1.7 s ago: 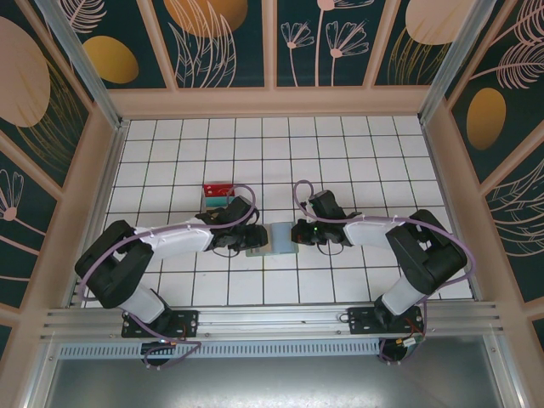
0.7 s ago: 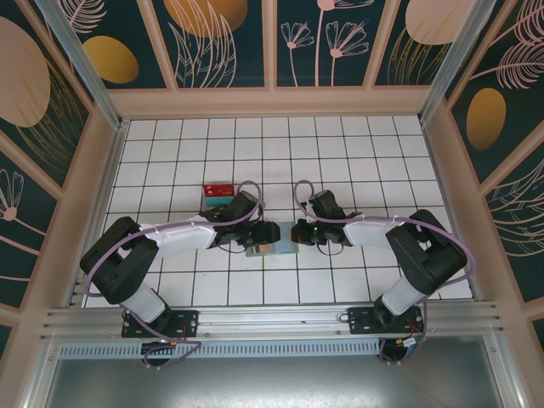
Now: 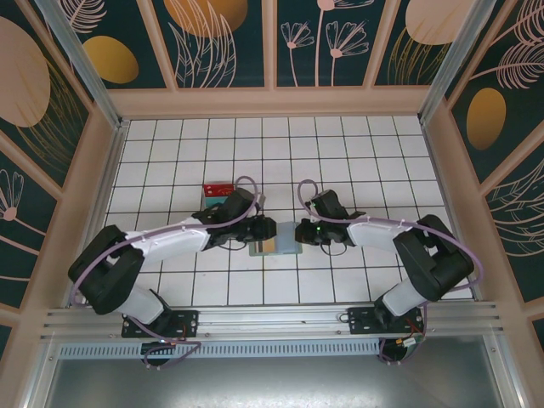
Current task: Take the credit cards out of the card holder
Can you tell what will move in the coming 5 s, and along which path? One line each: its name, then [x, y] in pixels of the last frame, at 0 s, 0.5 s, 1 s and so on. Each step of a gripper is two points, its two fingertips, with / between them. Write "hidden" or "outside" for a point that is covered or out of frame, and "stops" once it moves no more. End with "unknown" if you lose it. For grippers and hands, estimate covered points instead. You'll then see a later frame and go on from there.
robot's left gripper: [271, 231]/[277, 230] [255, 239]/[258, 238] [256, 242]/[259, 242] stops
robot's right gripper: [295, 235]/[296, 235] [280, 225]/[281, 225] [276, 237]/[277, 237] [274, 239]/[276, 240] [274, 240]/[274, 240] [278, 239]/[278, 239] [276, 238]/[280, 239] [282, 238]/[282, 238] [289, 235]/[290, 236] [276, 234]/[281, 235] [275, 235]/[275, 235]

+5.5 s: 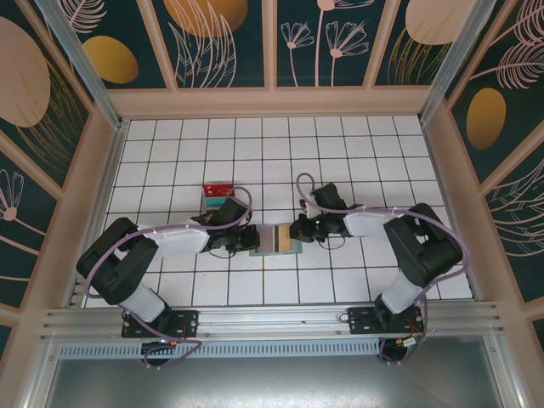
gold credit card: [282, 238] [296, 229] [287, 204] [272, 198] [266, 198] [250, 205] [234, 211] [228, 215] [225, 218] stops
robot's left gripper: [258, 243]/[260, 243] [257, 237]/[264, 236] [251, 204]/[264, 199] [264, 202]/[270, 197] [264, 200]/[267, 198] [262, 199]/[262, 198] [232, 204]/[232, 205] [216, 214]/[216, 215] [221, 212]/[222, 213] [222, 215]/[222, 215] [220, 208]/[222, 219]
robot's right gripper: [288, 235]/[288, 235] [300, 224]/[300, 224] [292, 197]/[292, 197] [278, 193]/[279, 193] [277, 194]/[277, 194] [271, 196]/[282, 196] [274, 196]/[287, 196] [276, 197]/[290, 197] [278, 197]/[292, 197] [279, 200]/[294, 201] [280, 201]/[295, 203]

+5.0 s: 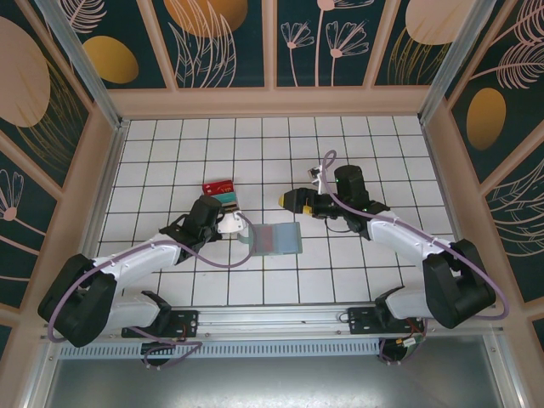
robot's left gripper: [220, 208]/[222, 219] [212, 186]/[225, 212] [206, 158]/[231, 166] [237, 209]/[248, 207] [252, 235]/[263, 232] [252, 243]/[262, 240] [257, 242]/[269, 240] [262, 242]/[282, 238] [264, 235]/[283, 232] [252, 241]/[256, 240] [253, 244]/[257, 244]
robot's right gripper: [280, 201]/[295, 203] [280, 201]/[295, 203] [284, 208]/[300, 210] [297, 236]/[297, 236] [296, 241]/[297, 241] [295, 241]/[296, 241] [295, 241]/[296, 241] [295, 241]/[295, 241] [296, 241]/[296, 241] [284, 224]/[284, 224] [273, 232]/[274, 232]

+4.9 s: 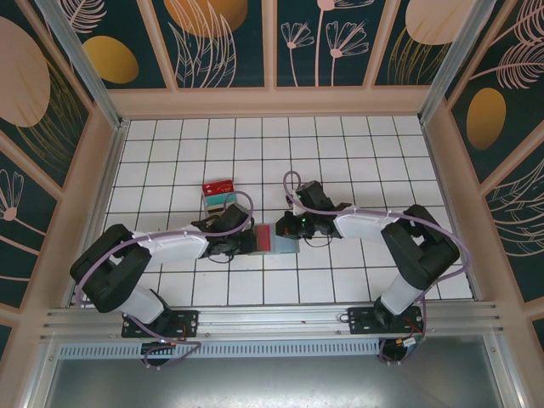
robot's left gripper: [252, 245]/[256, 245] [255, 244]/[259, 244] [256, 244]/[259, 244] [258, 244]/[259, 243] [259, 243]/[260, 243] [259, 243]/[264, 242] [260, 233]/[265, 232] stops

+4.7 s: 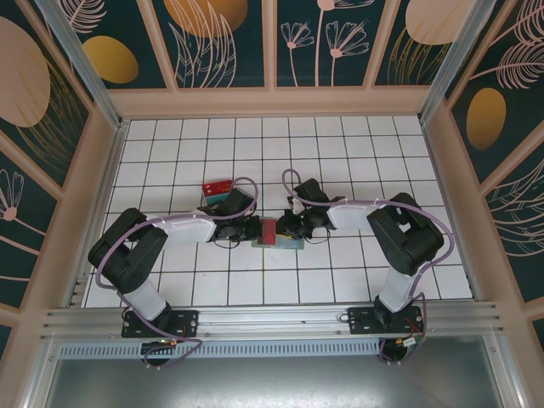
red credit card with black stripe: [267, 231] [268, 231] [268, 231] [269, 231] [268, 231] [268, 231] [270, 232] [274, 232] [282, 232] [293, 228] [296, 207]
robot's left gripper: [260, 233]/[262, 232] [261, 233]/[264, 233] [262, 233]/[263, 233] [262, 233]/[263, 233] [262, 233]/[263, 233] [262, 233]/[264, 233] [263, 233]/[265, 233] [265, 233]/[266, 233] [265, 233]/[266, 233] [262, 232]/[269, 231] [268, 204]/[276, 200]
robot's right gripper: [275, 232]/[278, 233] [273, 232]/[276, 233] [274, 232]/[276, 233] [275, 232]/[277, 233] [274, 232]/[276, 233] [274, 232]/[277, 233] [277, 233]/[277, 233] [283, 234]/[283, 234] [286, 235]/[286, 235] [300, 229]/[300, 229] [306, 209]/[306, 209]

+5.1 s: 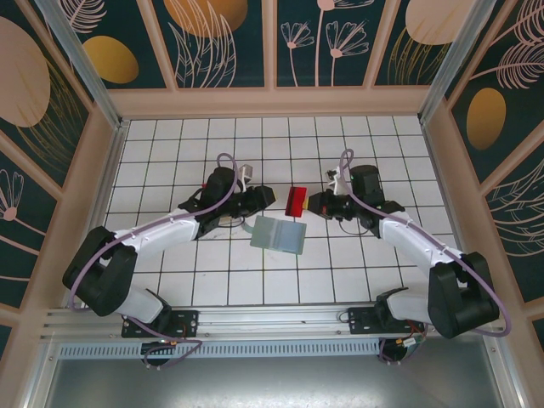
red credit card with black stripe: [296, 201] [289, 198] [284, 197] [269, 197] [247, 194] hidden hidden hidden hidden hidden hidden
robot's left gripper: [271, 201]/[278, 197] [279, 198]/[282, 194] [279, 194]/[279, 194] [269, 193]/[269, 193] [236, 187]/[237, 187] [222, 190]/[222, 190] [225, 190]/[225, 190] [223, 185]/[225, 189] [216, 176]/[222, 189] [215, 174]/[222, 186] [206, 165]/[216, 178]
robot's right gripper: [304, 204]/[304, 204] [296, 199]/[296, 199] [295, 199]/[295, 199] [290, 200]/[303, 203] [292, 197]/[306, 200] stops

